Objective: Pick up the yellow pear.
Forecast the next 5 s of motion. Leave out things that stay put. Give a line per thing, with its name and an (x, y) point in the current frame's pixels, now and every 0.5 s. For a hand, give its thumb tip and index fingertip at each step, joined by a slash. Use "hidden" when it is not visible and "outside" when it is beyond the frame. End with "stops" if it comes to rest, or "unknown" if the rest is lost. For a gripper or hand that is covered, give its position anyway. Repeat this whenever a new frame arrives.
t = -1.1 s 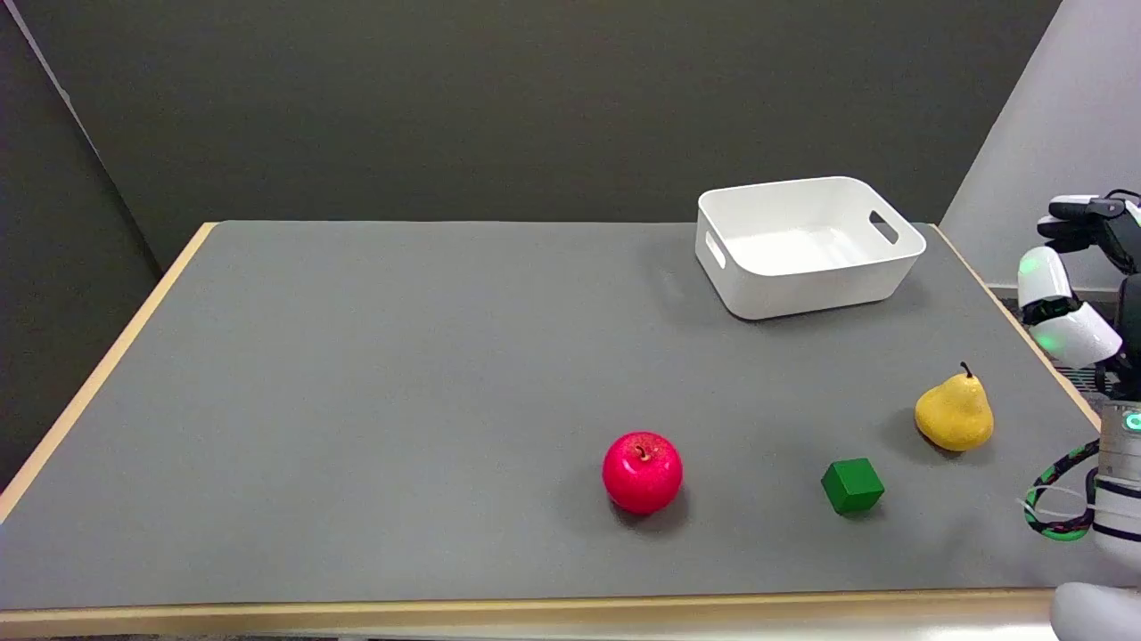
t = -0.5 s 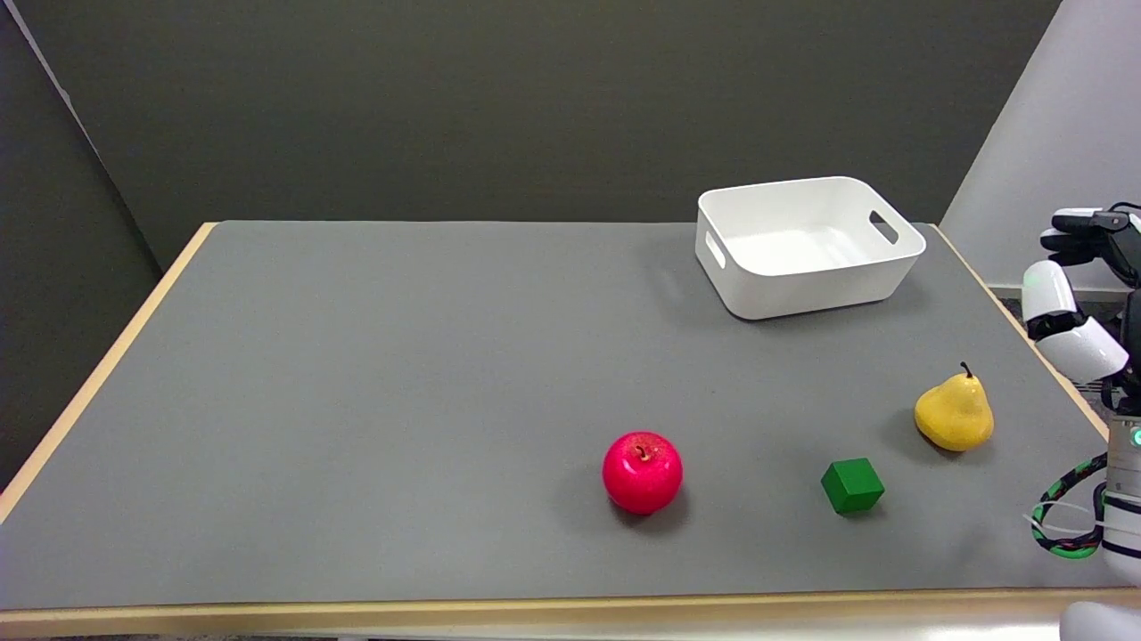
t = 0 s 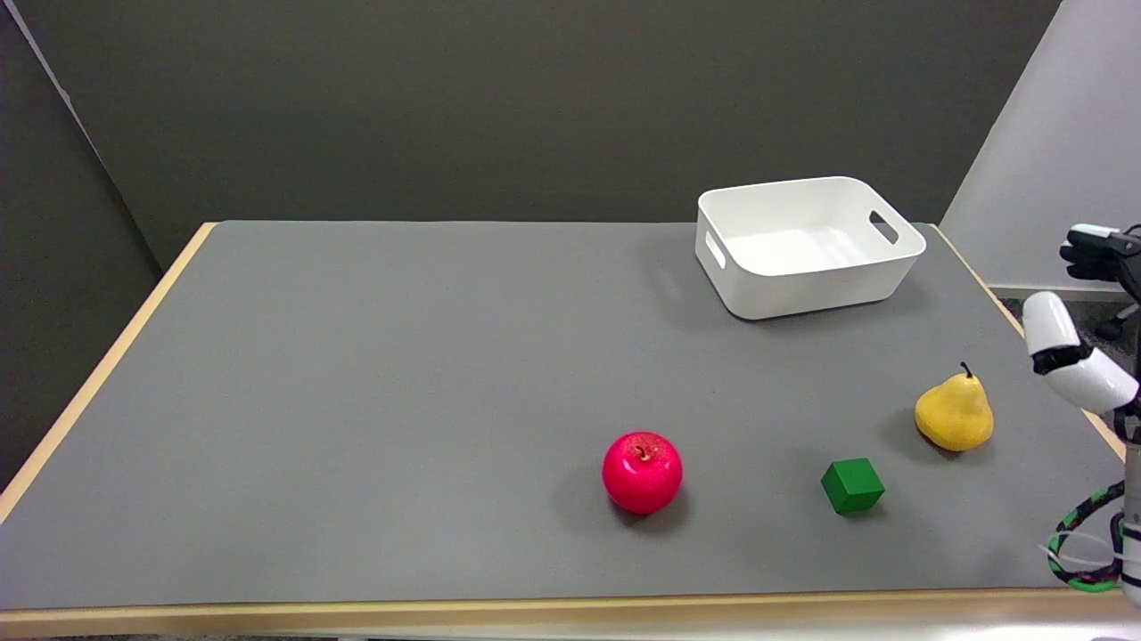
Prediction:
five-fingered robot hand: (1041, 297)/(1064, 244) (1013, 345)/(1047, 281) (1027, 336)/(1073, 270) (1039, 294)/(1082, 237) (1036, 283)/(1070, 232) (1024, 294)/(1049, 248) (1013, 304)/(1029, 264) (981, 349)/(1000, 297) (970, 385)/(986, 340) (947, 403)/(963, 357) (931, 415)/(939, 360)

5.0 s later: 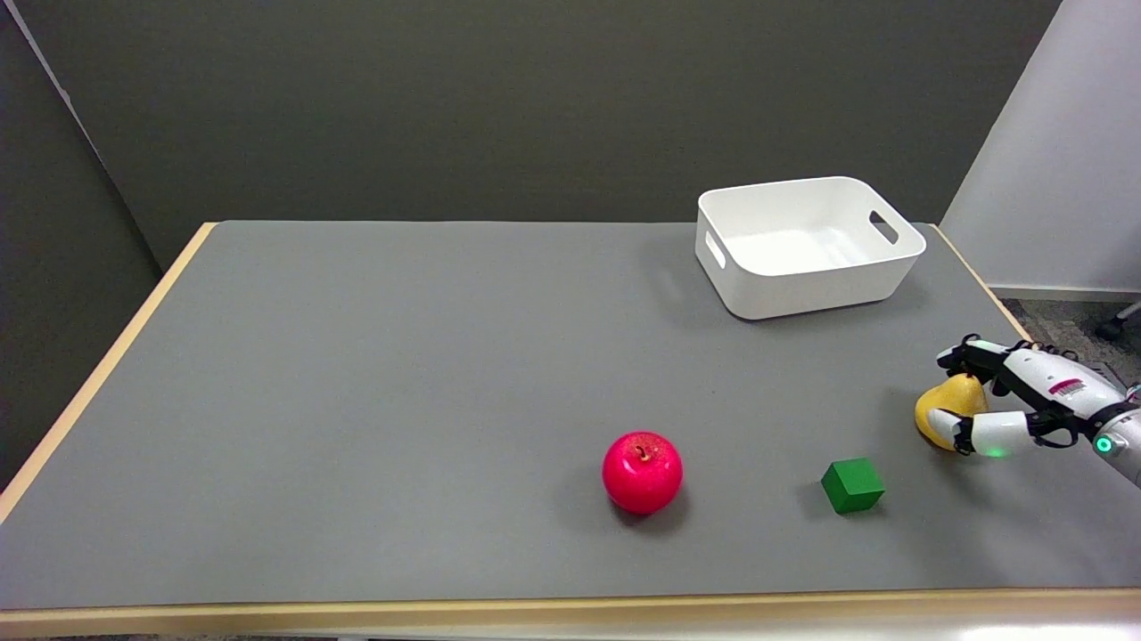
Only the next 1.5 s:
robot's hand: (982, 392) (976, 396) (969, 388) (979, 339)

